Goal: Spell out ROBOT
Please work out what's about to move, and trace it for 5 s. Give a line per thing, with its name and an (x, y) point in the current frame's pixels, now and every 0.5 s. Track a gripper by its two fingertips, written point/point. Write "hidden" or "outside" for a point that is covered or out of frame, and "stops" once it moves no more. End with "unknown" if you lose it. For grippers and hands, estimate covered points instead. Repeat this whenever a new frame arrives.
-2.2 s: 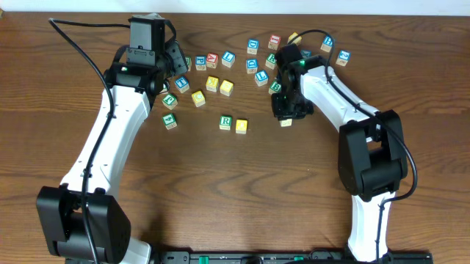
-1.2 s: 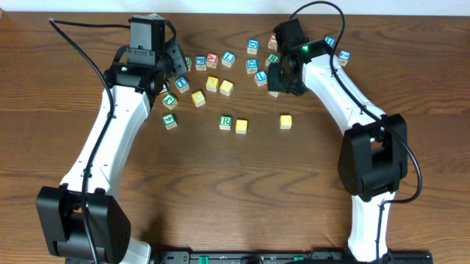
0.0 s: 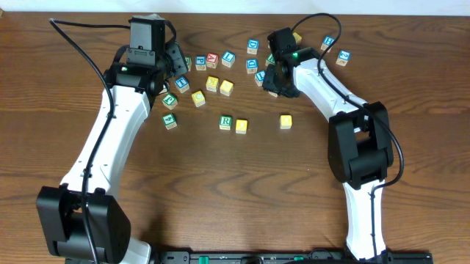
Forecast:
green B block: (274, 89) (274, 90) (270, 102) (267, 116) (267, 122) stops
robot's left gripper: (162, 60)/(179, 54) (162, 60)/(179, 54) (162, 60)/(179, 54) (162, 60)/(179, 55) (162, 60)/(179, 55) (162, 60)/(179, 55) (163, 61)/(179, 55) (173, 73)/(187, 66) (176, 83)/(189, 76) stops
robot's right gripper: (270, 84)/(282, 88) (273, 84)/(281, 86) (265, 97)/(272, 98) (260, 116)/(267, 116) (262, 117)/(272, 116) (260, 115)/(272, 114) (258, 92)/(272, 91) (270, 89)/(284, 89) stops

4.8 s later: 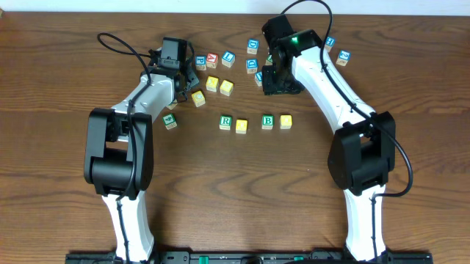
robot's left gripper: (176, 84)/(189, 77) (177, 86)/(187, 80) (179, 84)/(186, 80) (221, 71)/(230, 69) (305, 110)/(314, 113) (302, 110)/(311, 113) (299, 118)/(308, 120) (295, 117)/(310, 121) (293, 100)/(309, 105) (186, 83)/(206, 81) (131, 89)/(148, 81)
robot's right gripper: (269, 90)/(285, 90) (270, 91)/(286, 90) (272, 90)/(289, 90) (312, 76)/(329, 81) (327, 77)/(342, 83) (327, 77)/(342, 84) (328, 81)/(343, 86) (327, 80)/(343, 86) (327, 80)/(344, 86) (304, 82)/(321, 86) (272, 94)/(272, 94)

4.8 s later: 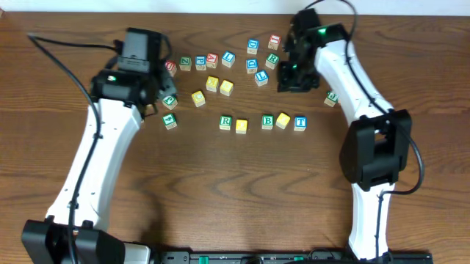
green R block: (225, 122) (225, 122) (225, 122) (225, 122) (225, 122) (227, 123) (228, 123) (231, 124) (238, 126) (242, 127) (246, 127)
yellow O block: (242, 126) (242, 126) (242, 126) (242, 126) (242, 126) (242, 126) (242, 126) (243, 127) (249, 128) (253, 129) (257, 128)
robot's left gripper: (143, 88)/(160, 81) (129, 92)/(147, 83) (126, 94)/(151, 81) (106, 96)/(130, 82) (104, 99)/(128, 84) (105, 103)/(129, 88) stops
robot's right gripper: (279, 90)/(287, 90) (270, 104)/(270, 104) (245, 107)/(245, 107) (205, 113)/(205, 113) (211, 118)/(211, 118) (217, 121)/(217, 121) (217, 117)/(217, 117) (223, 116)/(223, 116) (229, 121)/(229, 121) (231, 126)/(231, 126) (235, 131)/(235, 131)

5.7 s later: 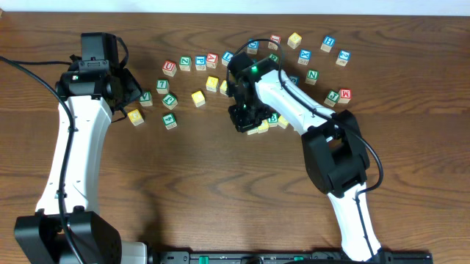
robot's right gripper: (243, 129)/(243, 129) (243, 121)/(243, 121) (257, 112)/(257, 112) (286, 132)/(286, 132) (300, 132)/(300, 132) (306, 127)/(306, 127) (298, 104)/(298, 104) (285, 100)/(285, 100) (285, 101)/(285, 101) (285, 105)/(285, 105) (287, 110)/(287, 110)

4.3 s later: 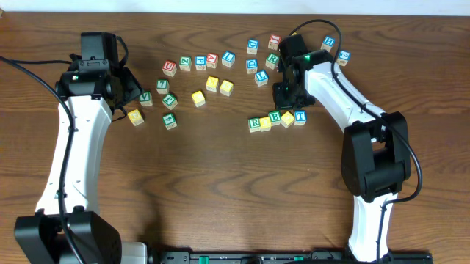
yellow O block: (287, 120) (287, 120) (288, 123) (289, 125) (289, 125) hidden (289, 125) (296, 121) stops
blue T block: (300, 117) (300, 117) (302, 118) (305, 119) (305, 119) (305, 119) (305, 119) (309, 118) stops
robot's left gripper: (105, 103)/(129, 88) (106, 103)/(129, 88) (106, 103)/(129, 88) (106, 103)/(129, 88) (106, 103)/(129, 88) (106, 103)/(129, 88) (106, 103)/(129, 88) (106, 103)/(129, 88) (106, 103)/(130, 88) (114, 105)/(137, 91) (124, 102)/(148, 89)
robot's right gripper: (285, 105)/(285, 105) (286, 108)/(286, 108) (295, 114)/(295, 114) (298, 117)/(298, 117) (290, 119)/(290, 119) (281, 133)/(281, 133) (283, 125)/(283, 125) (290, 120)/(290, 120) (280, 110)/(280, 110) (269, 108)/(269, 108) (271, 105)/(271, 105)

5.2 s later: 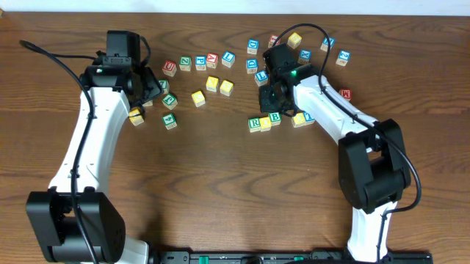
yellow O block: (298, 120) (298, 120) (298, 120) (298, 120) (298, 120) (298, 120) (298, 120) (298, 120) (296, 121) (288, 122) (282, 123)
blue T block: (309, 117) (309, 117) (309, 117) (309, 117) (309, 117) (309, 117) (309, 117) (308, 117) (306, 118) (297, 120) (292, 122)
robot's left gripper: (127, 100)/(151, 88) (132, 99)/(155, 87) (147, 100)/(171, 90) (189, 105)/(210, 100) (221, 119)/(238, 116) (237, 124)/(238, 124) (240, 126)/(241, 126) (241, 126)/(242, 126) (241, 126)/(242, 126) stops
robot's right gripper: (270, 105)/(270, 105) (272, 112)/(272, 112) (271, 112)/(271, 112) (307, 98)/(307, 98) (332, 110)/(332, 110) (330, 117)/(330, 117) (323, 117)/(323, 117) (317, 117)/(317, 117) (312, 115)/(312, 115) (303, 117)/(303, 117) (298, 120)/(298, 120)

